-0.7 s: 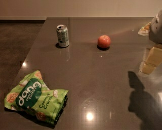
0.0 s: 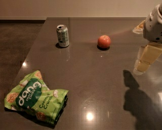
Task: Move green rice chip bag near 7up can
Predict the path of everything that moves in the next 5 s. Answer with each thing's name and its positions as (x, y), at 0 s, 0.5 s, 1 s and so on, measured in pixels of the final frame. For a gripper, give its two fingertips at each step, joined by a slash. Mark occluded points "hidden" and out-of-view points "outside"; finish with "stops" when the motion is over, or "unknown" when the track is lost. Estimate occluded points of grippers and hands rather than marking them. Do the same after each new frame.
green rice chip bag: (36, 99) (36, 99) (36, 99) (36, 99) (36, 99) (36, 99) (36, 99) (36, 97) (35, 95) (36, 93) (38, 87)
robot gripper: (137, 72)/(134, 31) (120, 73)/(119, 33) (105, 78)/(105, 38) (90, 86)/(91, 45) (79, 95)/(81, 54) (72, 102)/(74, 60) (70, 104)/(70, 63) (62, 110)/(63, 69) (55, 116)/(57, 76) (50, 117)/(52, 83) (50, 107)/(52, 89)

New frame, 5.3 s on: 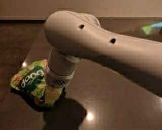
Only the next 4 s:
green rice chip bag: (39, 84) (44, 74) (49, 66) (51, 62) (55, 58) (59, 57) (62, 56) (64, 55) (68, 54)
robot gripper: (50, 101)/(51, 93) (54, 90)/(55, 83) (58, 79)/(59, 73) (59, 75)/(60, 69) (62, 72)/(63, 65) (65, 70)/(66, 64) (67, 69)/(68, 62) (68, 67)/(69, 61) (70, 65)/(70, 59)

